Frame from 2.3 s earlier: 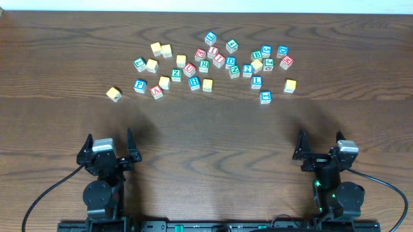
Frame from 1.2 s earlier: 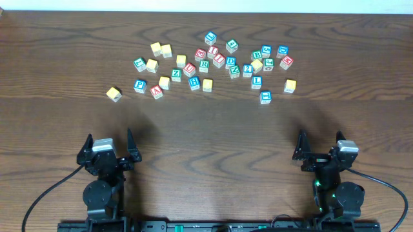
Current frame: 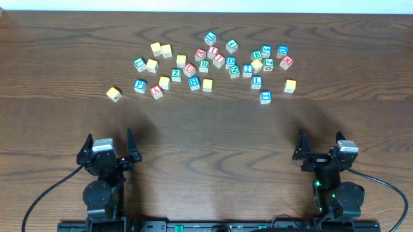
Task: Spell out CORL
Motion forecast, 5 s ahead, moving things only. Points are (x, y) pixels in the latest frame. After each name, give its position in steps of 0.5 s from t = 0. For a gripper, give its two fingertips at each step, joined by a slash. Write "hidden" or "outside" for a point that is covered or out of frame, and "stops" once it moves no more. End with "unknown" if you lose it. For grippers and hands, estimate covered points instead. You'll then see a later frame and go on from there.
robot's left gripper: (92, 135)/(127, 130) (92, 135)/(127, 130) (92, 135)/(127, 130) (97, 132)/(132, 129) (103, 78)/(139, 79) (130, 60)/(160, 63) (147, 70)/(164, 72) (153, 78)/(170, 81) (157, 79)/(171, 82) stops

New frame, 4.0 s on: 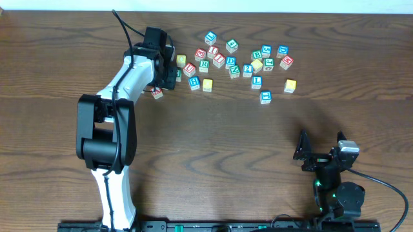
robot's left gripper: (157, 79)/(171, 82) (159, 77)/(169, 79) (160, 79)/(169, 80) (162, 80)/(169, 81) (154, 65)/(162, 66) (174, 106)/(182, 106) (175, 110)/(183, 111) (176, 111)/(184, 111) (176, 111)/(184, 113) (174, 111)/(186, 113) (173, 108)/(187, 110)

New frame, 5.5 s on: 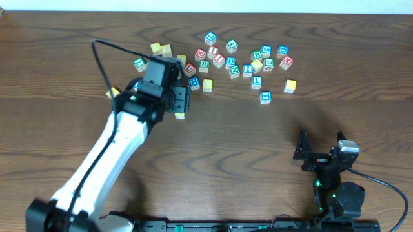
robot's left gripper: (165, 91)/(186, 94) (156, 93)/(187, 98) (151, 88)/(184, 94) (146, 94)/(180, 100) (146, 94)/(180, 100) (147, 91)/(181, 97) (147, 91)/(181, 97) (146, 88)/(180, 94) (139, 69)/(174, 73) (132, 54)/(168, 56) (119, 60)/(154, 60)
robot's right gripper: (303, 130)/(337, 132) (303, 130)/(337, 132) (303, 130)/(337, 132) (293, 133)/(326, 131) (291, 133)/(323, 130) (290, 126)/(322, 125) (287, 117)/(318, 114) (281, 103)/(310, 99) (274, 90)/(303, 84) (259, 69)/(287, 63) (242, 57)/(270, 50)

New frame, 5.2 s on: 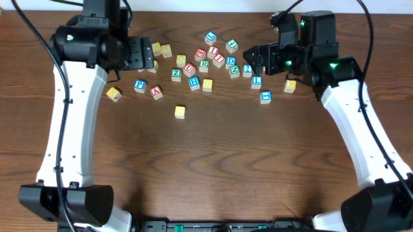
yellow O letter block: (207, 85) (207, 85) (207, 85) (207, 85) (207, 85) (207, 85) (209, 85) (209, 87) (205, 93) (200, 100) hidden
robot's left gripper: (112, 58)/(147, 57) (100, 55)/(135, 52) stops
robot's right gripper: (244, 55)/(268, 49) (226, 54)/(249, 50) (225, 53)/(250, 49) (213, 58)/(233, 55) (204, 70)/(221, 70) (202, 76)/(219, 77) (202, 81)/(217, 82) (207, 84)/(215, 85) (211, 85)/(217, 85) (202, 98)/(208, 97) (193, 106)/(198, 106)

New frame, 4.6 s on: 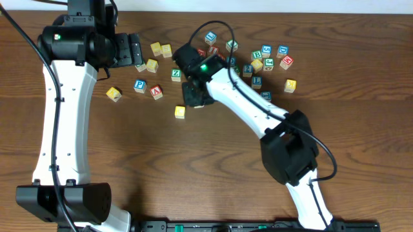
yellow O letter block: (199, 101) hidden hidden hidden hidden (194, 112) stops
robot's left gripper: (100, 56)/(135, 53) (100, 57)/(135, 54) (100, 57)/(135, 55) (100, 57)/(135, 55) (100, 56)/(135, 53) (100, 56)/(135, 53) (110, 59)/(143, 57) (120, 65)/(151, 63) (142, 61)/(172, 62) (149, 57)/(179, 60) (149, 57)/(179, 60)
robot's right gripper: (195, 100)/(201, 99) (193, 108)/(198, 108) (190, 111)/(199, 111) (189, 114)/(200, 114) (205, 78)/(218, 79) (243, 64)/(258, 65) (245, 63)/(262, 64) (245, 63)/(263, 64) (245, 64)/(263, 65) (246, 61)/(264, 62) (256, 55)/(273, 58)

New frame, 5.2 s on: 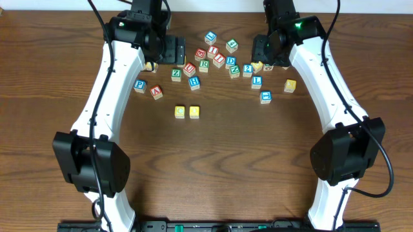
robot's left gripper: (150, 52)/(180, 54) (176, 47)/(203, 50) (196, 58)/(219, 63) (198, 61)/(216, 65) (200, 65)/(214, 67) (202, 64)/(208, 65) (195, 45)/(203, 46) (211, 102)/(218, 104) (209, 113)/(217, 114) (205, 114)/(211, 114) (202, 113)/(211, 114)
robot's right gripper: (256, 55)/(274, 58) (265, 55)/(282, 59) (277, 59)/(296, 64) (277, 62)/(296, 67) (275, 74)/(294, 78) stops

